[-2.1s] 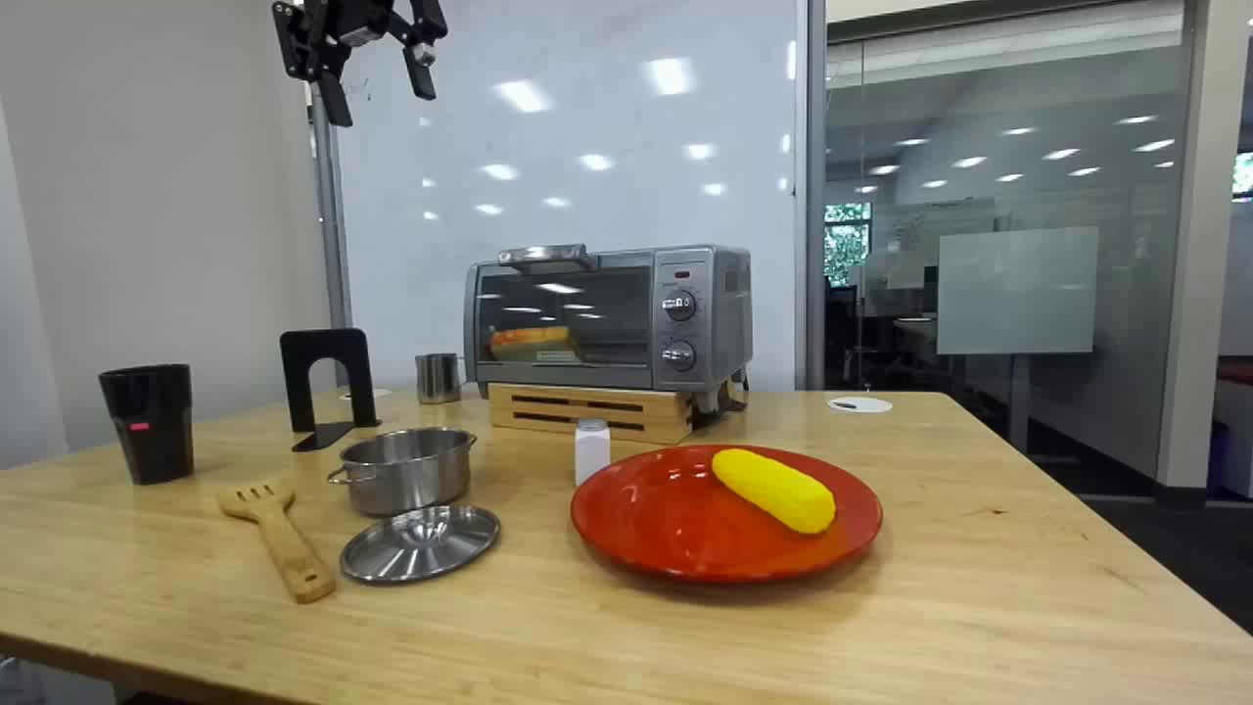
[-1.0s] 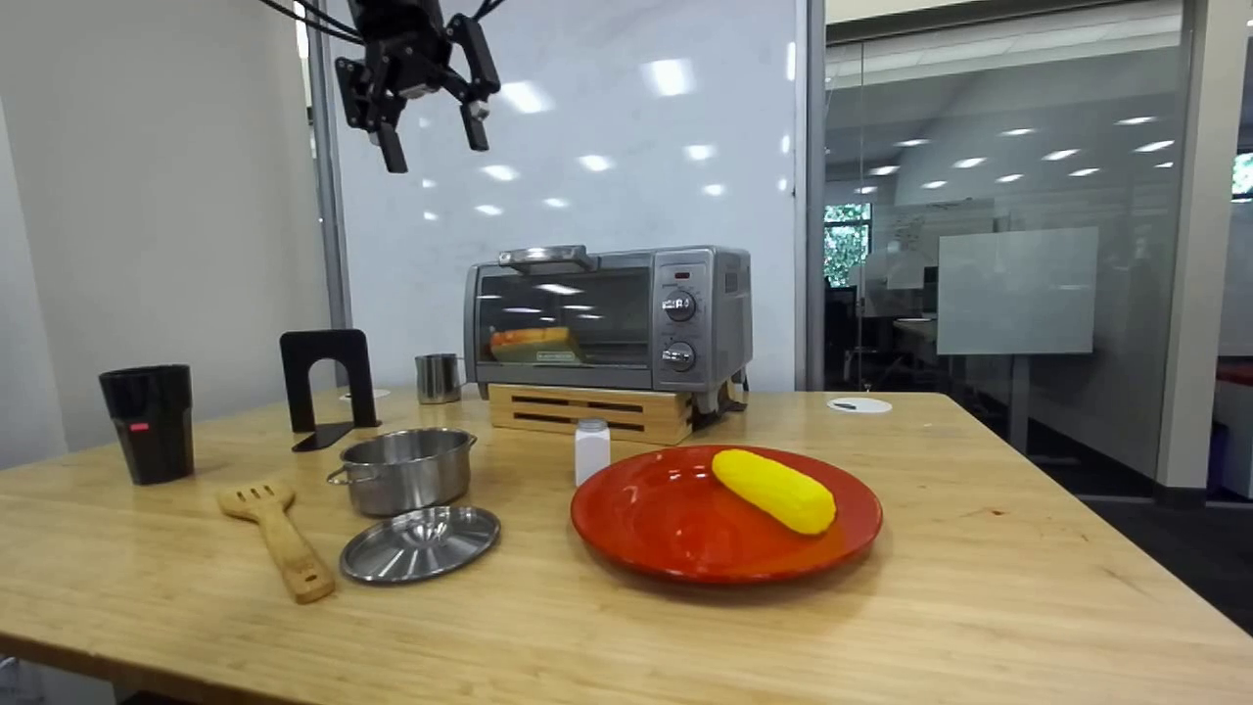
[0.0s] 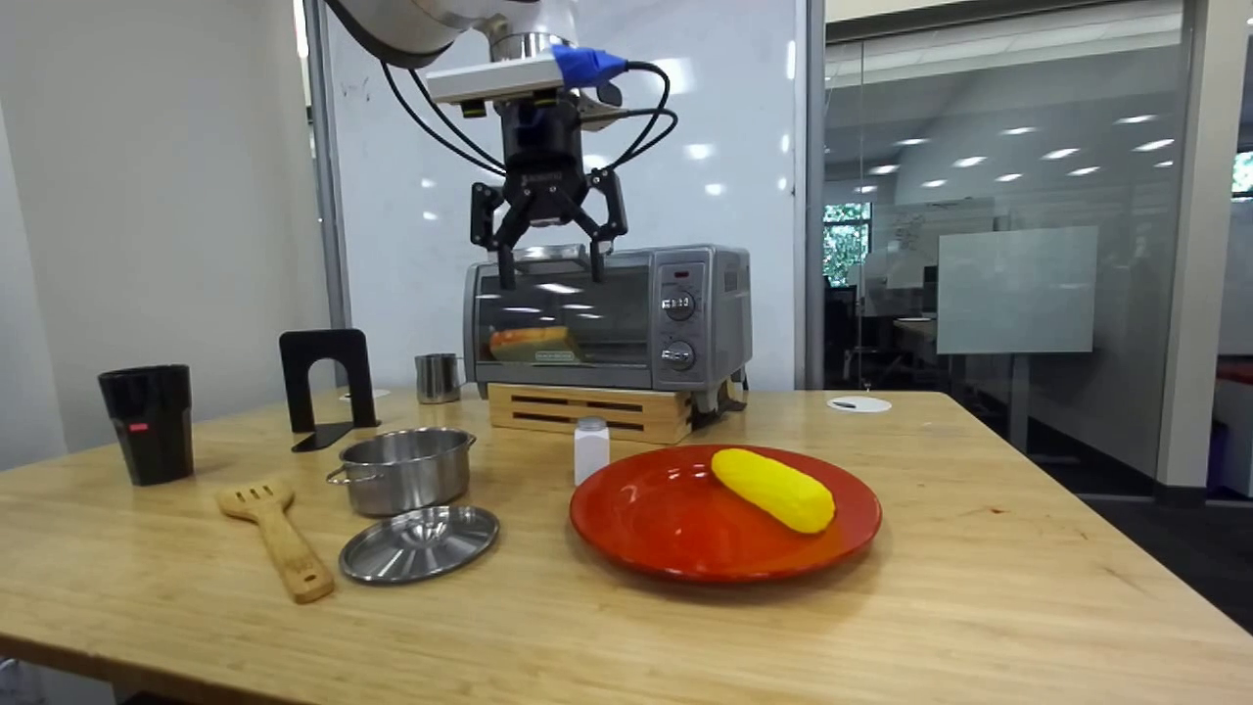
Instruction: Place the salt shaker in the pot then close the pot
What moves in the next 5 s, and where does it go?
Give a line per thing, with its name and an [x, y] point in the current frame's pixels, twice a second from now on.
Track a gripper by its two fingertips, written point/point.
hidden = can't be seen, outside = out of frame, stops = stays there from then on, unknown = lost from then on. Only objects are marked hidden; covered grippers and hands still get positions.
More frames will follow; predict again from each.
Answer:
white salt shaker: [591, 454] [591, 454] [591, 454] [591, 454] [591, 454] [591, 454] [591, 454] [591, 454] [594, 449] [585, 423] [542, 400]
gripper: [597, 283]/[513, 291] [602, 283]/[518, 292] [607, 314]/[522, 319] [636, 358]/[552, 363] [628, 400]/[543, 403] [635, 417]/[553, 426] [634, 428]/[553, 438] [626, 434]/[558, 441] [615, 440]/[582, 443] [612, 417]/[579, 421] [571, 362]/[539, 368]

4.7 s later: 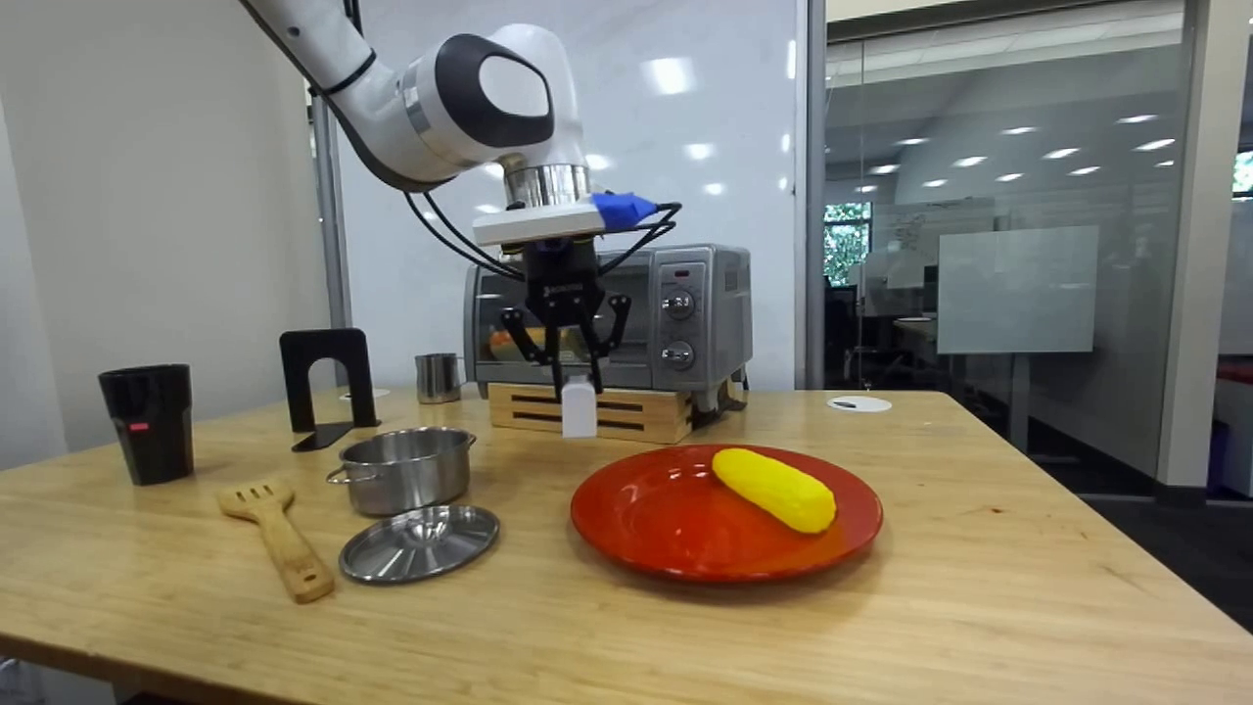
white salt shaker: [578, 405] [510, 395] [443, 384] [390, 386] [396, 426] [415, 431] [432, 434] [428, 446] [424, 453] [416, 462] [407, 472]
gripper: [598, 395]/[566, 401] [541, 337]/[508, 343] [464, 337]/[428, 341] [413, 375]/[374, 377] [419, 418]/[379, 422] [437, 418]/[400, 425] [453, 424]/[417, 434] [441, 432]/[406, 443] [438, 441]/[405, 453] [447, 432]/[379, 456] [452, 405]/[371, 434]

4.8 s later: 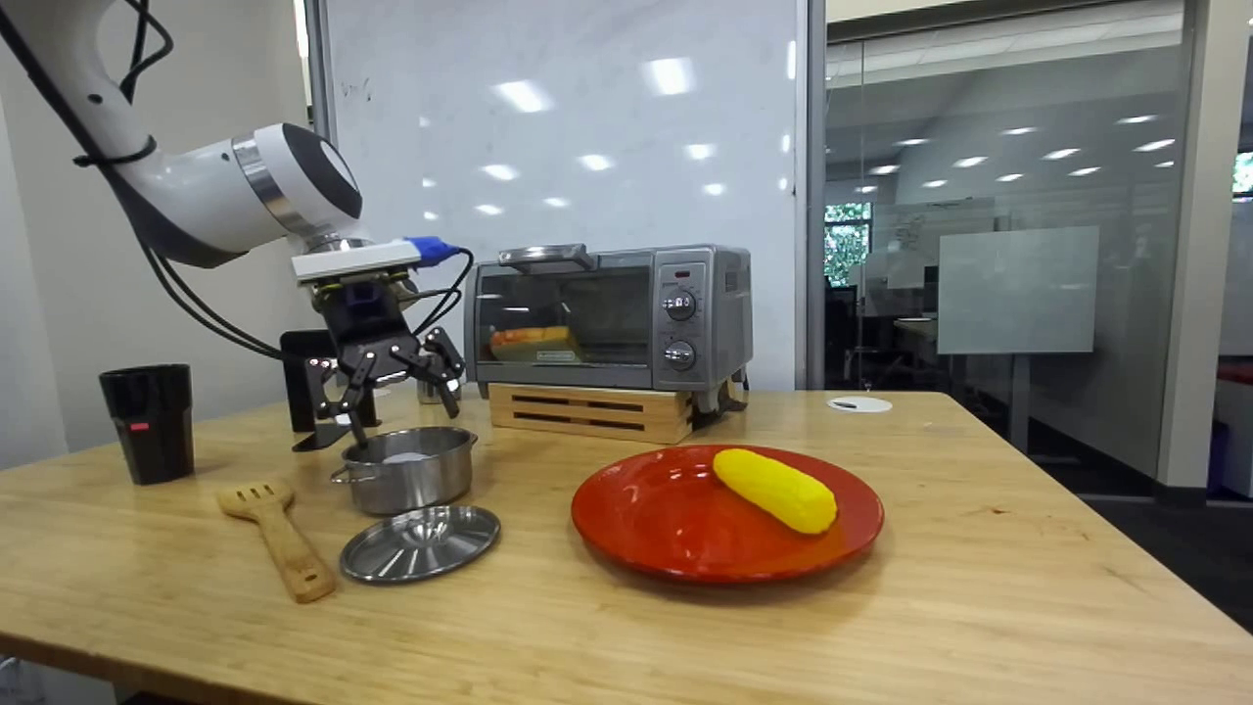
gripper: [450, 419]/[368, 448] [457, 366]/[375, 392] [504, 281]/[416, 299] [557, 268]/[458, 279] [533, 326]/[429, 326] [516, 349]/[410, 348] [516, 349]/[410, 348] [526, 365]/[430, 367] [518, 400]/[430, 412] [489, 434]/[396, 452] [480, 447]/[384, 470]

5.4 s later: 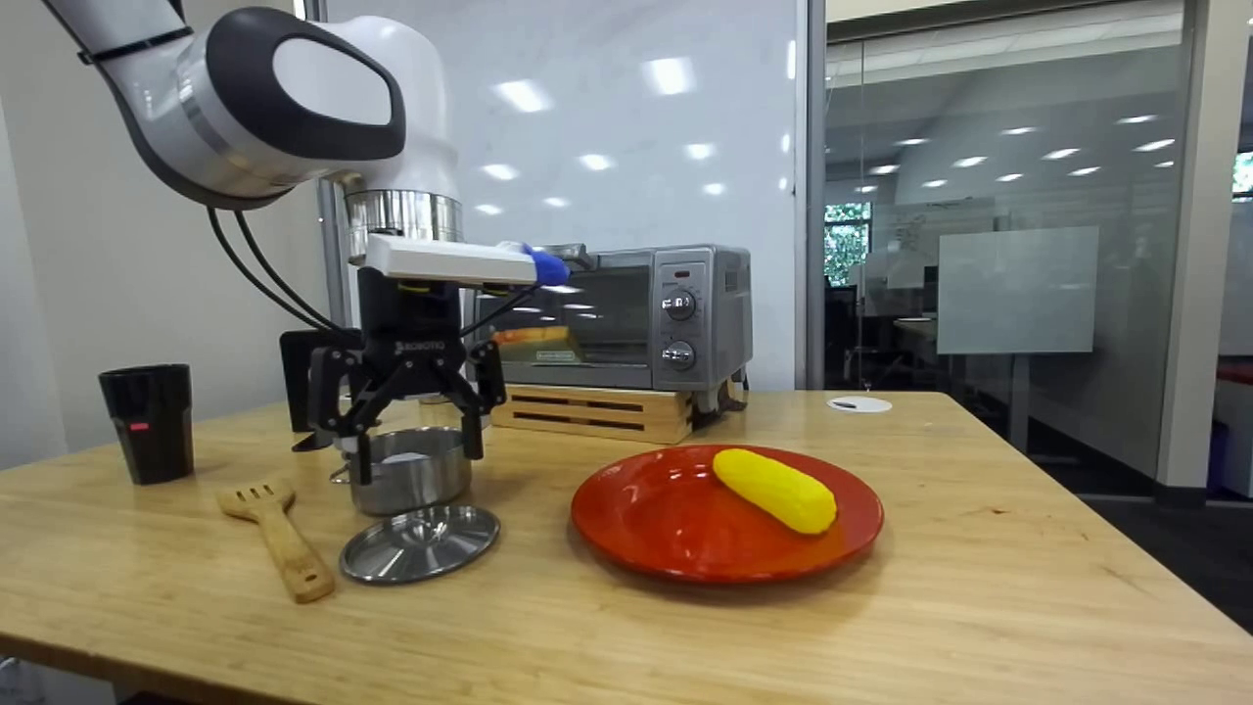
gripper: [470, 459]/[371, 483] [470, 459]/[371, 483] [470, 459]/[371, 483] [470, 459]/[371, 483] [470, 459]/[371, 483] [470, 459]/[371, 483] [472, 457]/[373, 481] [474, 457]/[375, 480] [472, 477]/[373, 502] [470, 495]/[375, 529] [455, 512]/[365, 552]

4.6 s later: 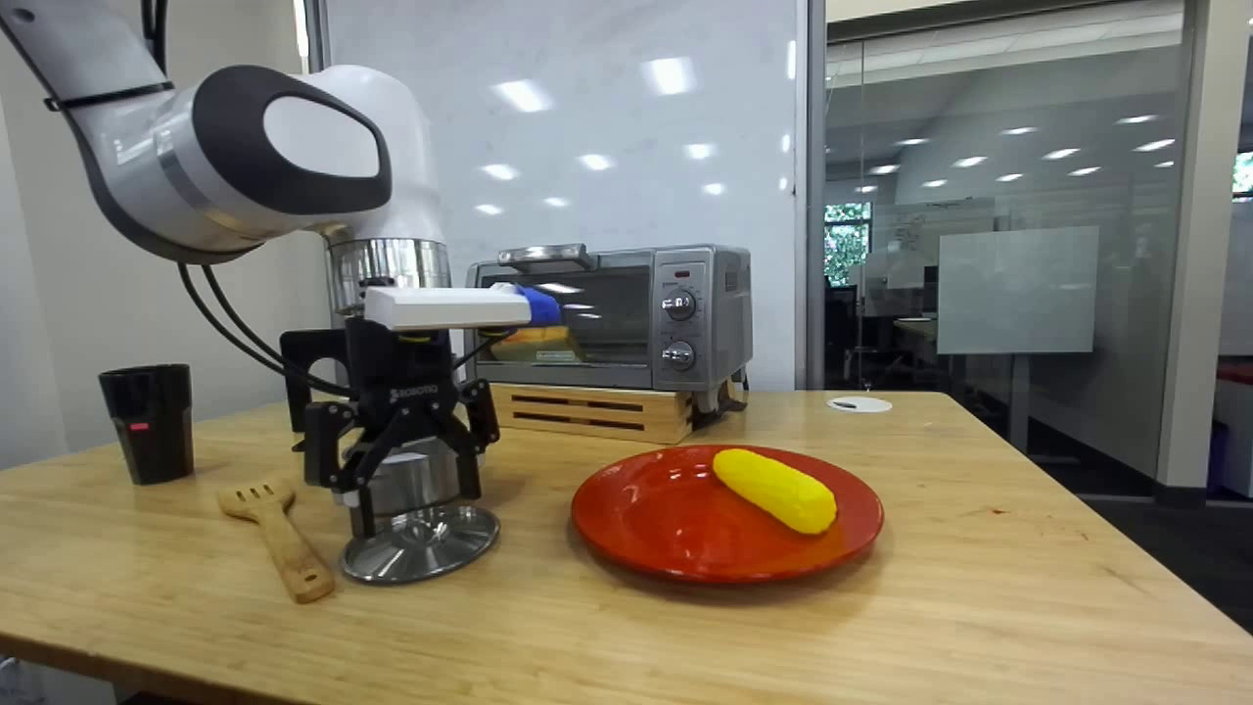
steel pot lid: [419, 542] [416, 544] [413, 545] [414, 538] [425, 483] [422, 420] [401, 397] [395, 389] [419, 408] [419, 424] [410, 429]
gripper: [467, 498]/[373, 534] [449, 519]/[368, 556] [431, 529]/[401, 544] [416, 535]/[413, 537] [429, 475]/[426, 477] [434, 406]/[432, 407] [399, 390]/[397, 391] [397, 383]/[395, 384] [425, 404]/[423, 405] [424, 420]/[421, 421] [413, 424]/[411, 425]

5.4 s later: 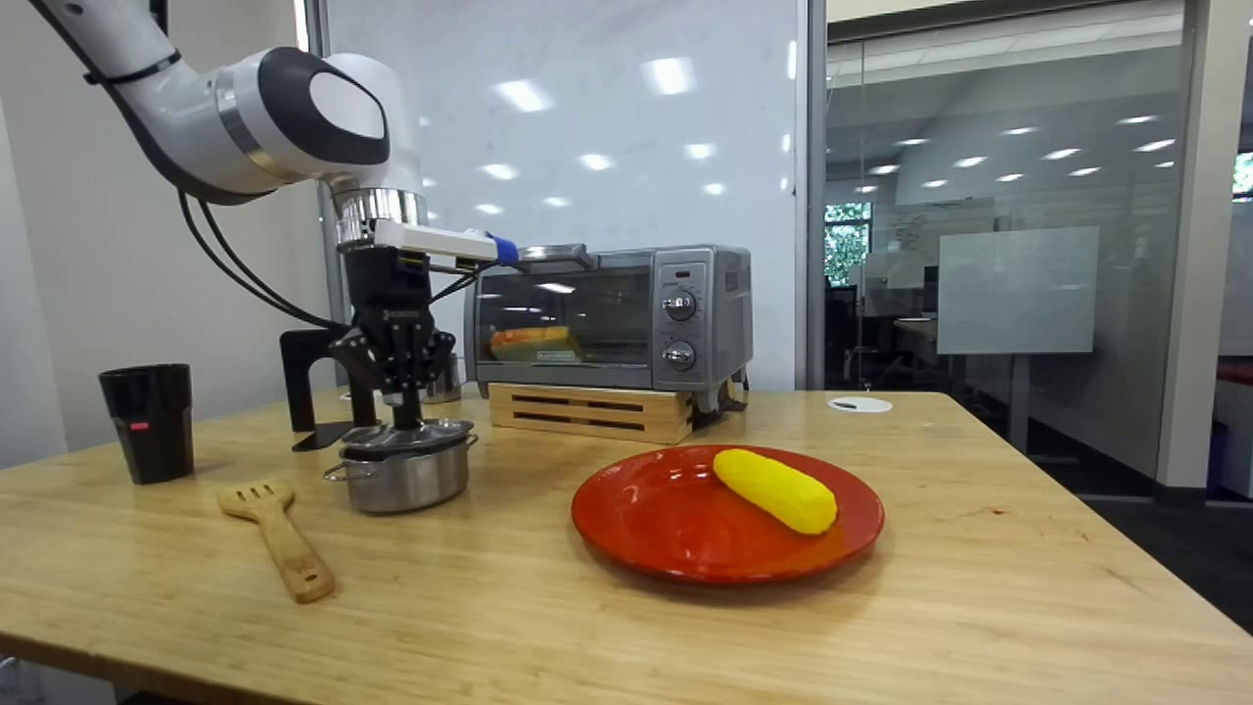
gripper: [411, 429]/[409, 430] [403, 439]/[401, 439] [400, 438]/[398, 439] [399, 436]/[396, 437] [402, 434]/[399, 434] [406, 435]/[403, 435] [405, 435]/[403, 436] [410, 436]/[396, 440] [427, 426]/[375, 438] [431, 374]/[361, 389] [439, 322]/[362, 334]

